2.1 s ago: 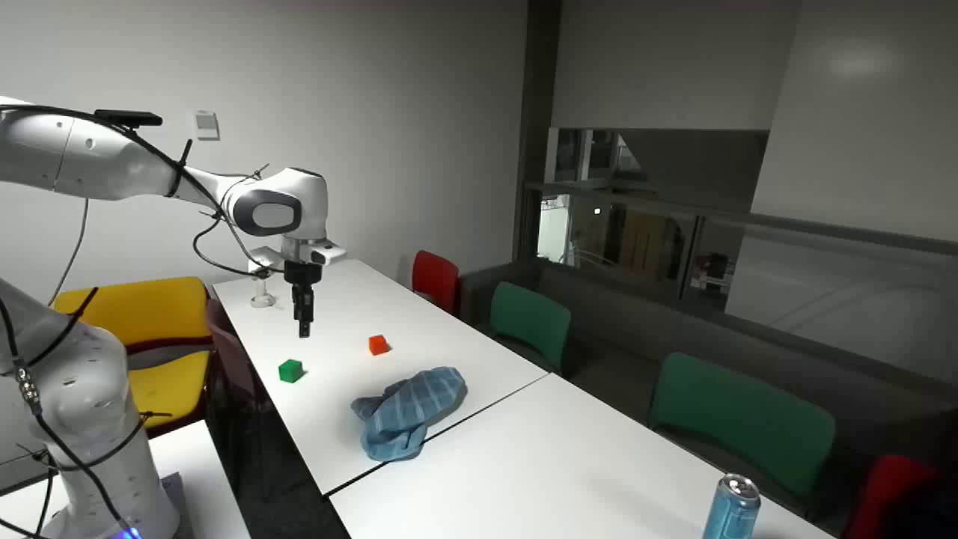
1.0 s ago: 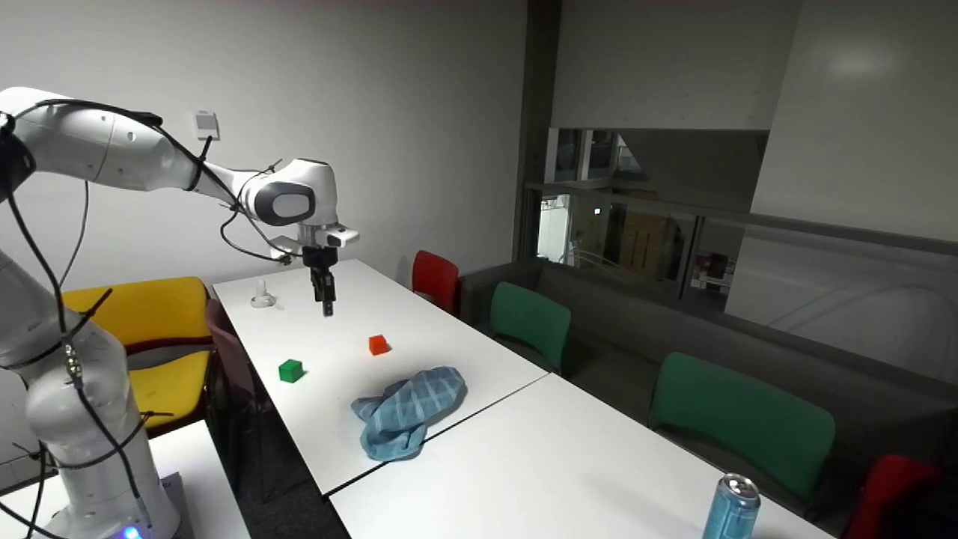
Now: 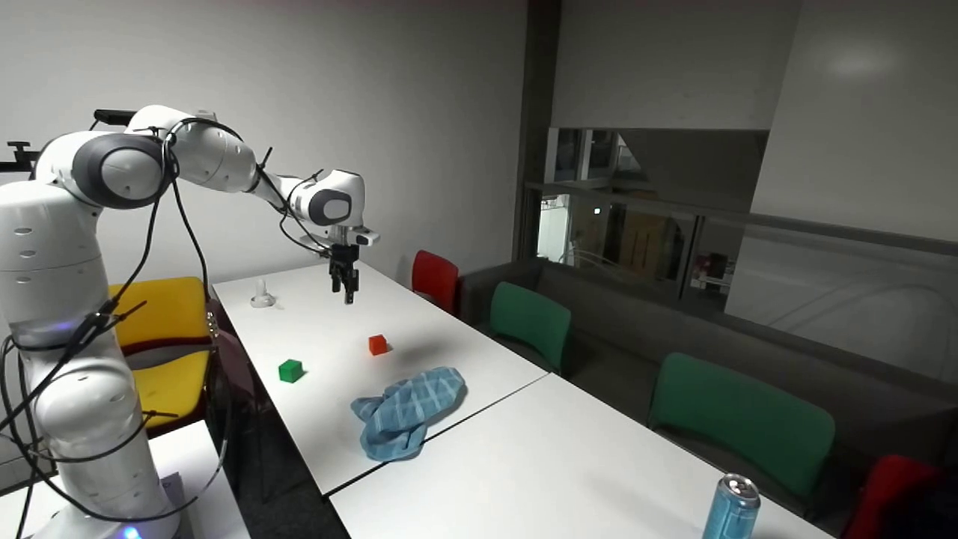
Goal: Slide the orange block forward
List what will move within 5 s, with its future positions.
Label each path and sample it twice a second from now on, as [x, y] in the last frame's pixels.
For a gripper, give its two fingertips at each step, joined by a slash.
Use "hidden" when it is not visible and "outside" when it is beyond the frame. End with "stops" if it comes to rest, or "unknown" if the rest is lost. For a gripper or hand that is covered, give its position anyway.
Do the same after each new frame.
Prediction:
gripper: [350, 304]/[338, 293] [358, 306]/[341, 299] [372, 300]/[351, 295] [388, 292]/[364, 288] [391, 293]/[367, 289] [395, 292]/[372, 289] [393, 311]/[370, 308] [393, 315]/[371, 313] [394, 315]/[371, 312] [389, 313]/[368, 311] [382, 321]/[370, 320]

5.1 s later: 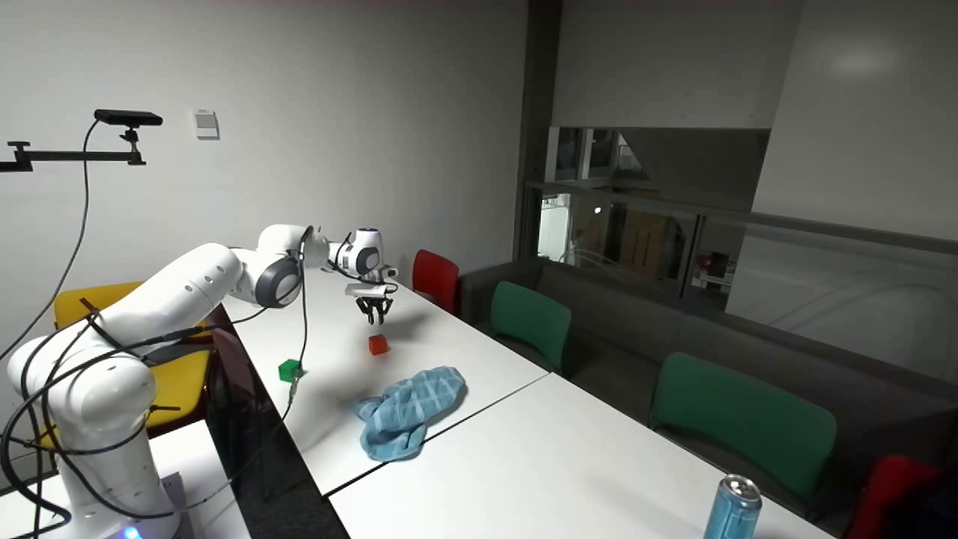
orange block: [377, 344] [377, 344] [377, 344] [377, 344] [376, 345] [375, 346] [372, 349] [359, 360] [350, 368] stops
gripper: [381, 324]/[373, 324] [385, 330]/[385, 330] [392, 324]/[392, 324] [394, 325]/[393, 325] [390, 332]/[390, 332] [388, 333]/[388, 333] [379, 343]/[379, 343] [357, 356]/[357, 356] [351, 357]/[351, 357] [363, 344]/[363, 344] [371, 338]/[371, 338]

